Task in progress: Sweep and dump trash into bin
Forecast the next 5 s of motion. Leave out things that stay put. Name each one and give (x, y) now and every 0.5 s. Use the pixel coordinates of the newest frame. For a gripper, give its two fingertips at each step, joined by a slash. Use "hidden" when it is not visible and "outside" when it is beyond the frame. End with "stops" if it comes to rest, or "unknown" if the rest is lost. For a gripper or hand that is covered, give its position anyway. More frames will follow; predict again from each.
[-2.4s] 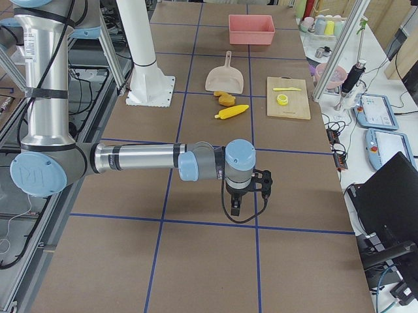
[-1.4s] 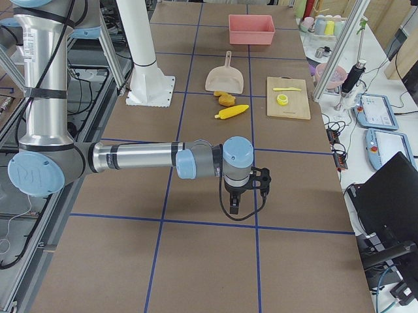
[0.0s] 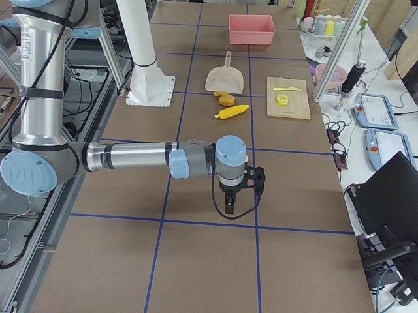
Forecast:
beige hand brush with black bristles: hidden hidden hidden hidden (223, 158) (223, 158) (223, 158) (224, 158) (224, 157) (229, 148) (238, 134)
robot's left gripper: outside outside outside outside outside outside/(234, 0) outside/(234, 1) outside/(234, 1) (241, 3)/(235, 7) (243, 21)/(232, 24) (240, 36)/(228, 38)
robot's right gripper: (232, 187)/(230, 209) (232, 181)/(231, 204) (230, 167)/(230, 188) (220, 142)/(220, 159) (208, 141)/(208, 156) (204, 146)/(205, 161) (202, 148)/(203, 163) (200, 150)/(201, 164) (200, 157)/(200, 161) (205, 146)/(205, 150) (218, 125)/(218, 129)

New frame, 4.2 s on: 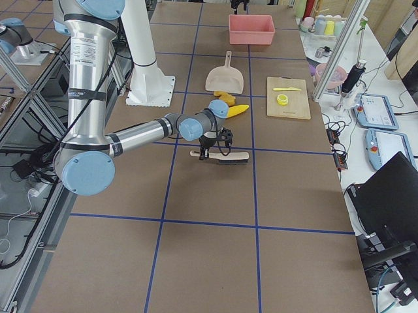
beige hand brush with black bristles: (224, 157) (233, 143) (242, 128) (239, 122) (233, 117) (228, 114) (225, 114) (221, 114) (222, 109) (223, 104) (224, 99)
yellow toy corn cob: (233, 112) (233, 112) (233, 112) (233, 112) (233, 112) (233, 112) (234, 112) (236, 112) (235, 107) (235, 102) (234, 97)
brown toy potato: (227, 100) hidden hidden hidden hidden (227, 100) (227, 100) (227, 100) (227, 97) (227, 94) (227, 90)
robot's left gripper: (243, 11)/(234, 14) (241, 27)/(230, 29) (240, 39)/(228, 40) (235, 50)/(222, 51) (232, 54)/(219, 55) (235, 56)/(222, 58) (235, 58)/(222, 60) (232, 61)/(219, 62) stops
robot's right gripper: (200, 155)/(201, 159) (211, 136)/(211, 140) (219, 123)/(219, 127) (219, 119)/(219, 123) (213, 114)/(213, 118) (205, 110)/(205, 113) (201, 112)/(201, 116) (200, 112)/(200, 115) (203, 107)/(203, 110) (203, 103)/(204, 106) (204, 98)/(204, 101)

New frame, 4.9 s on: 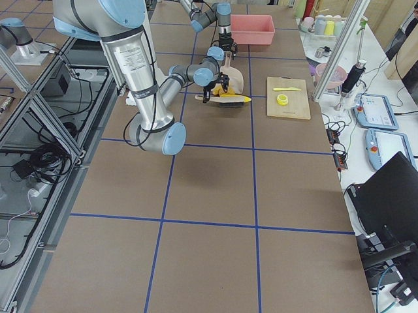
beige hand brush with black bristles: (224, 100) (223, 94) (221, 87) (220, 82) (220, 83) (224, 91) (227, 99) (231, 105) (230, 122) (226, 144) (223, 161)
beige dustpan: (225, 77) (225, 77) (225, 76) (225, 76) (225, 76) (225, 76) (226, 76) (229, 75) (233, 70) (238, 63) (244, 48)
yellow toy corn cob: (234, 98) (234, 92) (234, 86) (235, 85) (235, 84) (235, 84) (235, 84) (240, 83) (244, 77) (248, 69) (253, 53)
brown toy potato: (227, 92) (228, 85) (228, 78) (229, 75) (229, 74) (230, 75) (230, 75) (232, 74) (236, 69) (241, 62) (246, 47)
tan toy ginger root: (218, 89) (217, 85) (216, 80) hidden hidden hidden hidden hidden hidden (229, 68) (234, 54)
robot's left gripper: (231, 60)/(219, 62) (231, 61)/(219, 62) (231, 61)/(219, 62) (231, 61)/(219, 62) (231, 61)/(219, 62) (231, 61)/(219, 63) (228, 62)/(221, 63) (227, 62)/(222, 62) (229, 59)/(224, 59) (232, 53)/(227, 53) (238, 35)/(233, 36)
robot's right gripper: (204, 99)/(204, 102) (203, 92)/(203, 95) (201, 85)/(201, 89) (200, 79)/(199, 83) (196, 73)/(196, 77) (194, 82)/(193, 86) (205, 97)/(205, 100) (212, 110)/(212, 114) (212, 123)/(213, 127) (204, 143)/(204, 147) (198, 159)/(198, 163)

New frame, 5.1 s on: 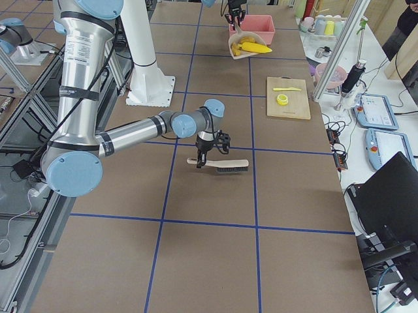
beige hand brush with black bristles: (222, 165) (223, 170) stops
beige dustpan: (246, 43) (245, 29) (243, 18) (241, 12) (241, 9) (244, 7) (246, 5) (246, 12) (242, 24) (229, 48) (226, 59)
yellow toy corn cob: (255, 48) (253, 32) (250, 21) (248, 16) (246, 14) hidden hidden hidden hidden hidden hidden
brown toy potato: (248, 42) (244, 26) (242, 15) (240, 10) (240, 8) hidden hidden hidden hidden hidden hidden
tan toy ginger root: (236, 49) (237, 35) (237, 24) (235, 18) (235, 17) (239, 23) (242, 28) hidden hidden (243, 29) (243, 29)
robot's left gripper: (237, 29)/(233, 30) (233, 12)/(229, 14) (229, 2)/(226, 4) outside outside outside outside outside (240, 7)/(235, 8) (232, 33)/(227, 33) (233, 50)/(228, 49)
robot's right gripper: (198, 164)/(198, 168) (200, 172)/(200, 176) (201, 170)/(201, 178) (205, 165)/(204, 180) (228, 155)/(227, 172) (243, 165)/(243, 184) (243, 183)/(243, 203) (243, 189)/(240, 210) (241, 192)/(237, 214) stops

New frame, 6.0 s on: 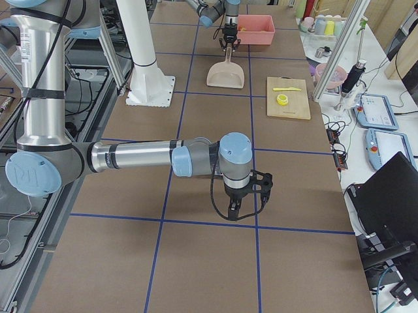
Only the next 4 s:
robot's left gripper: (230, 57)/(225, 56) (232, 56)/(223, 55) (242, 41)/(228, 42) (245, 8)/(235, 13) outside/(224, 3) outside/(223, 2) outside outside outside
robot's right gripper: (240, 194)/(235, 217) (235, 199)/(233, 222) (235, 197)/(233, 220) (234, 199)/(231, 222) stops

